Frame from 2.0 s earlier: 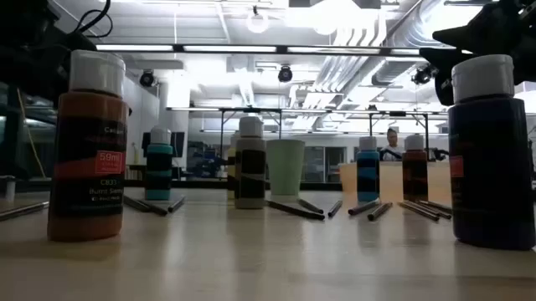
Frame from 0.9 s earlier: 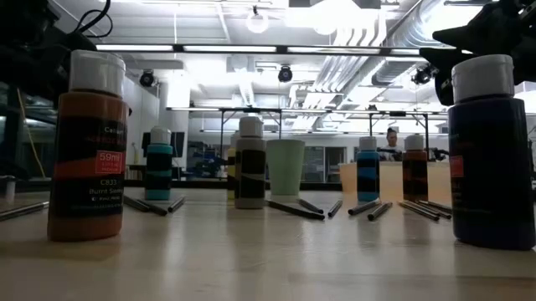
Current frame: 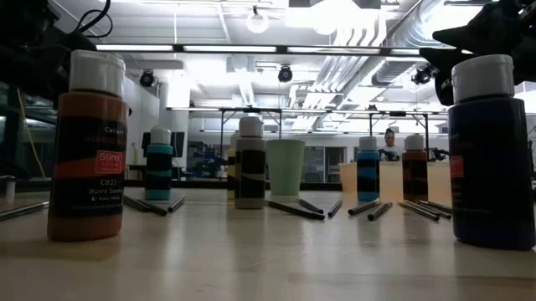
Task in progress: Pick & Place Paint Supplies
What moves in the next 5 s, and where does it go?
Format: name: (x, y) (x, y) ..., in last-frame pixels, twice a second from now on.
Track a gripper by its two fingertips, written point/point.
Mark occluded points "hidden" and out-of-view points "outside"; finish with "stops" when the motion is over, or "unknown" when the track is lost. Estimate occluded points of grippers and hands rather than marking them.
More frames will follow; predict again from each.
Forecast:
orange paint bottle: (415, 168) (415, 168) (415, 168) (415, 168) (415, 168) (415, 168) (415, 168) (415, 168) (415, 168) (409, 163) (404, 135)
robot's right gripper: (431, 39)/(420, 53) (431, 39)/(420, 53) (431, 39)/(420, 53) (432, 36)/(421, 52) (424, 86)/(420, 100) (412, 126)/(415, 132) (419, 126)/(415, 136) (415, 137)/(414, 145) (404, 144)/(407, 150) (400, 141)/(402, 145) (394, 108)/(401, 110)

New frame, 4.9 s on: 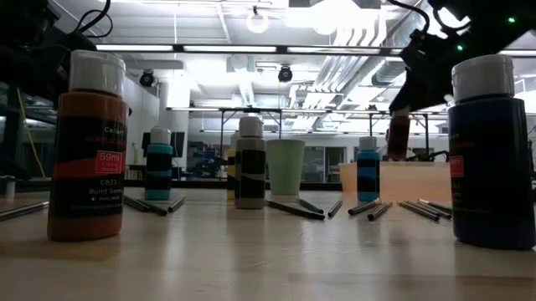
orange paint bottle: (399, 134) (424, 140) (451, 148) (446, 155) (440, 162) (435, 169) (420, 170) (406, 172) (391, 173) stops
robot's right gripper: (391, 110)/(397, 113) (416, 121)/(426, 122) (445, 128)/(457, 129) (436, 135)/(447, 136) (430, 148)/(440, 149) (427, 153)/(437, 153) (392, 158)/(406, 157) (388, 167)/(393, 158) (388, 176)/(394, 165) (389, 186)/(395, 177) (388, 186)/(395, 177)

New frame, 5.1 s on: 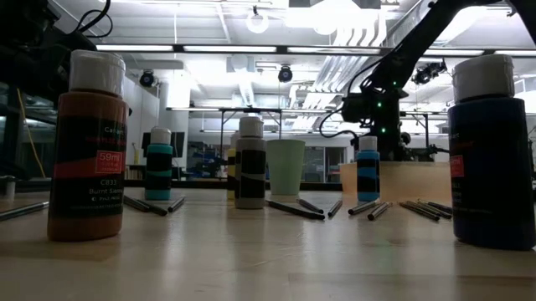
orange paint bottle: (391, 177) (393, 180) (400, 187) (396, 187) (394, 187) stops
robot's right gripper: (388, 186)/(395, 178) (384, 189)/(391, 187) (381, 178)/(388, 173) (367, 189)/(378, 186) (366, 193)/(374, 192) (360, 179)/(366, 178) (375, 150)/(384, 152) (415, 152)/(426, 152) (434, 149)/(446, 149) (435, 154)/(449, 154) (420, 162)/(440, 162)

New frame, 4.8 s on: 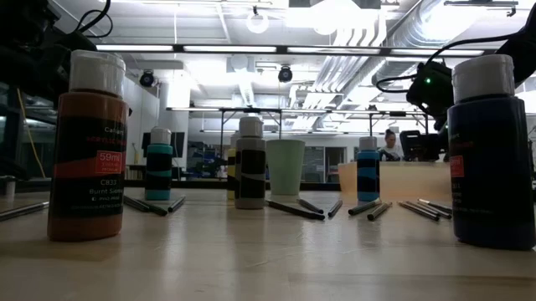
light blue paint bottle: (368, 170) (368, 170) (368, 170) (368, 170) (368, 170) (368, 170) (365, 143) (370, 126) (399, 147) (414, 164) (416, 172)
robot's right gripper: (429, 161)/(444, 160) (383, 158)/(401, 160) (364, 147)/(369, 149) (380, 150)/(377, 152) (368, 139)/(365, 144) (362, 141)/(360, 145) (345, 122)/(348, 126) (365, 109)/(373, 110) (395, 131)/(405, 131) (410, 147)/(421, 147) (412, 153)/(423, 153)

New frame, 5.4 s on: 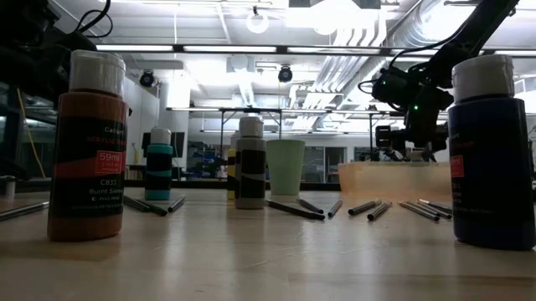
robot's right gripper: (406, 155)/(423, 155) (403, 148)/(427, 146) (400, 134)/(422, 134) (380, 120)/(386, 128) (377, 75)/(375, 99) (383, 48)/(401, 86) outside outside outside outside outside

